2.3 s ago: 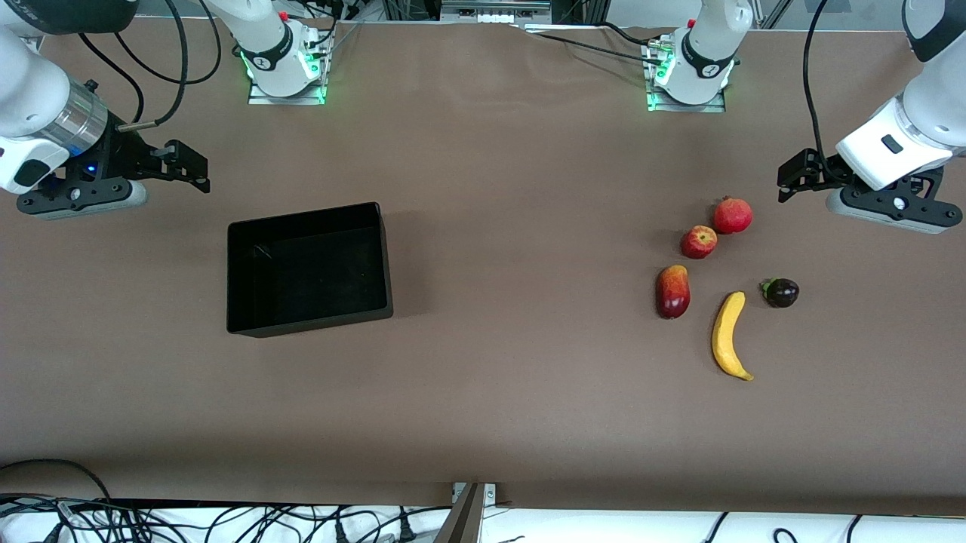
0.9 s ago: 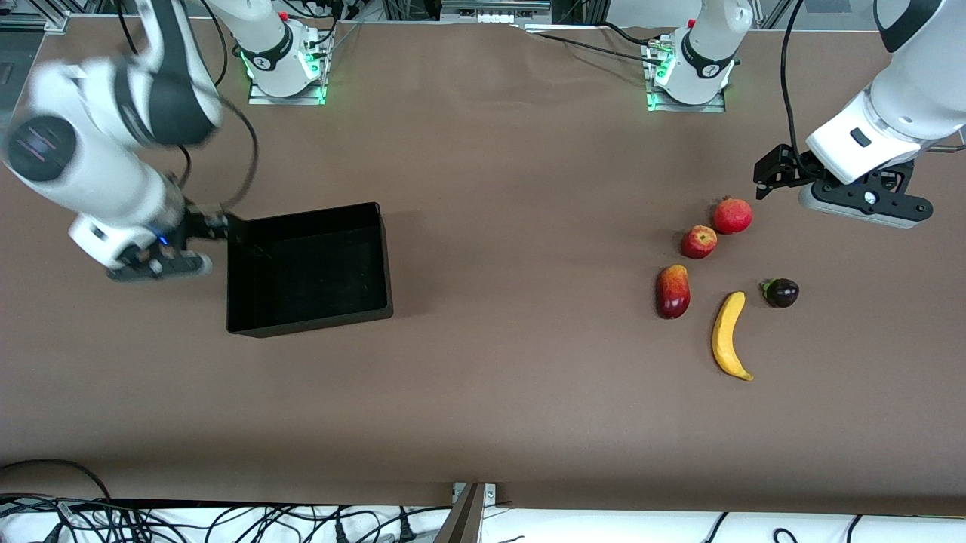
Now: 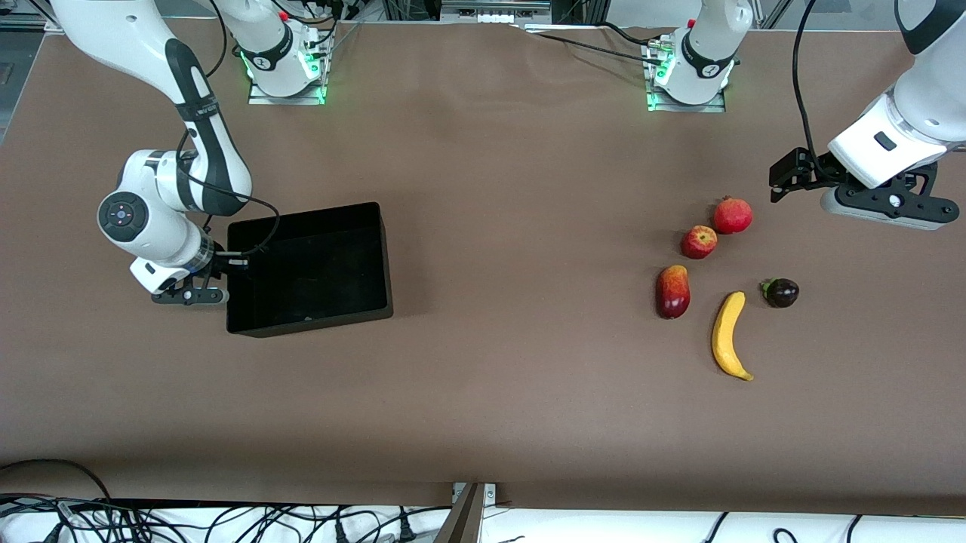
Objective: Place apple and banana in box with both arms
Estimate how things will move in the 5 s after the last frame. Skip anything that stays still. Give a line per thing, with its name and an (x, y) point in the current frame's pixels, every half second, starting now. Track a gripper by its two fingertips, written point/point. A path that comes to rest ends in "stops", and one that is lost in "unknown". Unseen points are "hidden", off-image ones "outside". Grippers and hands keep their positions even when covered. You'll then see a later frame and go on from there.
black box: (309, 270) (327, 279) (424, 276) (520, 275) (571, 281) stops
robot's left gripper: (774, 197)/(836, 208) (773, 198)/(835, 209) (771, 198)/(833, 209) (771, 198)/(833, 209) (772, 198)/(833, 209) (770, 200)/(831, 211) (769, 200)/(831, 211) (768, 192)/(828, 203) (725, 227)/(775, 238) (693, 246)/(734, 256) (686, 241)/(724, 250)
robot's right gripper: (219, 275)/(248, 275) (242, 281)/(245, 281) (331, 278)/(334, 278) (468, 265)/(470, 265) (490, 277)/(492, 277) (490, 282)/(492, 282) (486, 283)/(506, 283) (404, 284)/(453, 282) (241, 221)/(297, 220) (171, 182)/(227, 178) (145, 189)/(202, 185)

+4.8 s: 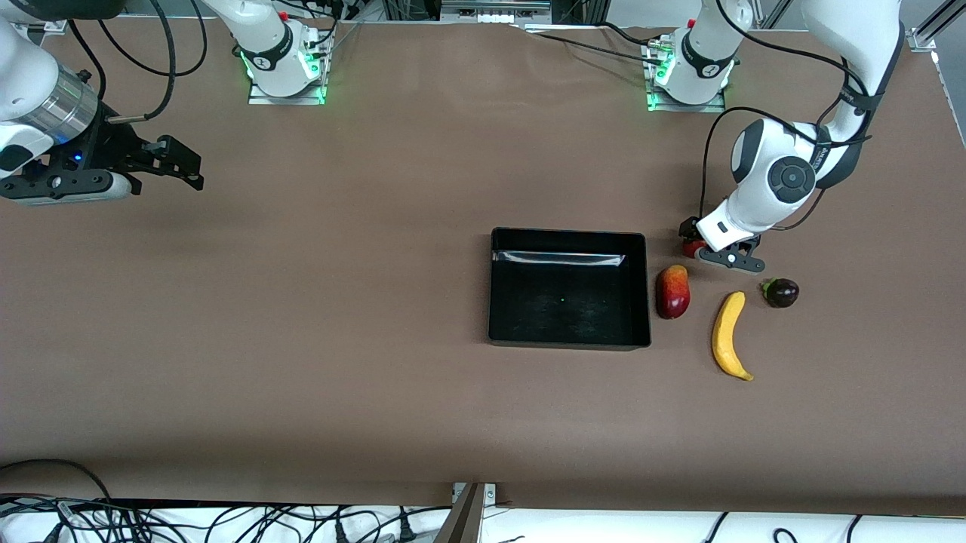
red and yellow apple: (699, 241) (708, 250) (717, 258) (720, 259) hidden hidden hidden (598, 259) stops
yellow banana: (727, 336) (727, 336) (727, 336) (727, 336) (727, 336) (727, 336) (727, 336) (727, 336) (725, 333) (720, 327) (715, 321)
robot's left gripper: (687, 241)/(726, 250) (688, 243)/(715, 250) (695, 262)/(724, 267) (684, 256)/(719, 263) (599, 238)/(631, 243) (581, 255)/(610, 259) (584, 266)/(624, 270) (691, 297)/(738, 303) (707, 331)/(749, 338) (707, 333)/(730, 339) (707, 325)/(722, 330)

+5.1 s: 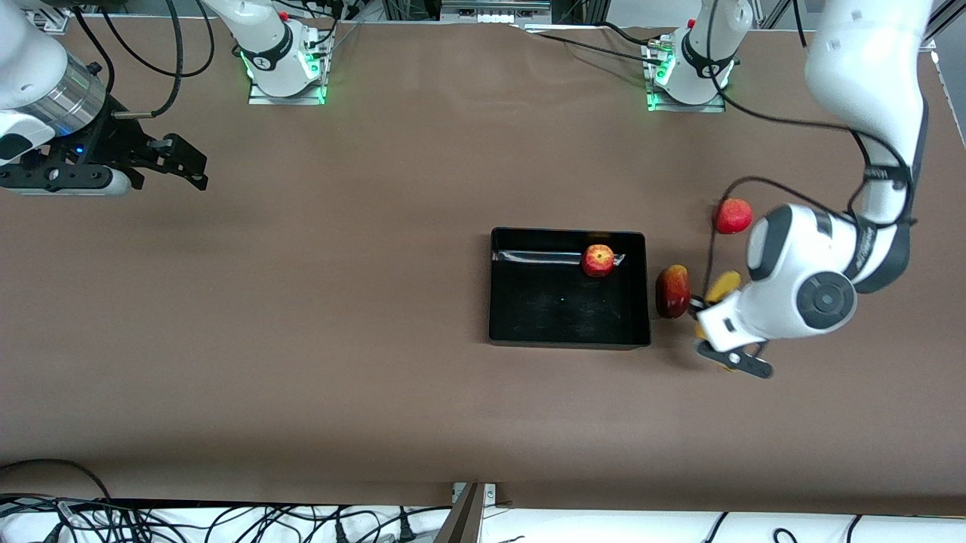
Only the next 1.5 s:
yellow banana: (714, 320) (655, 309) (596, 298) (539, 288)
robot's left gripper: (697, 316)/(712, 322) (571, 272)/(586, 278) (527, 281)/(544, 285) (566, 295)/(612, 300)

